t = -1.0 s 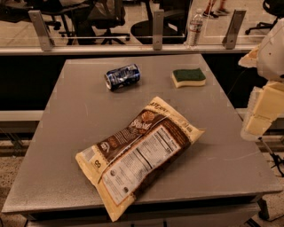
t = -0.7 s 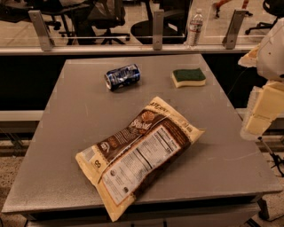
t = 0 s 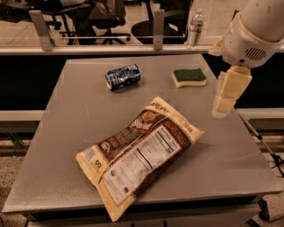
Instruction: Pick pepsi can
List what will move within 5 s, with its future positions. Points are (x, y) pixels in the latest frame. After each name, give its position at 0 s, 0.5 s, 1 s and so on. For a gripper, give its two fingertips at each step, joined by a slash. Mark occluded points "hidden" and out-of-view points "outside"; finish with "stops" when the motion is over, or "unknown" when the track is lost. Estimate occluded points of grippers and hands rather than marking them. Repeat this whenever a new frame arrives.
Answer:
blue pepsi can: (122, 77) (122, 77) (122, 77) (122, 77) (122, 77) (122, 77) (122, 77) (122, 78) (122, 80) (119, 74) (117, 68)
robot gripper: (219, 115)/(210, 52) (196, 98)/(188, 44) (177, 86)/(170, 39) (164, 88)/(156, 42) (150, 90)/(142, 46) (140, 93)/(133, 51) (133, 94)/(126, 54) (131, 92)/(124, 59) (128, 86)/(124, 71) (126, 80)/(122, 66) (124, 75)/(121, 60)

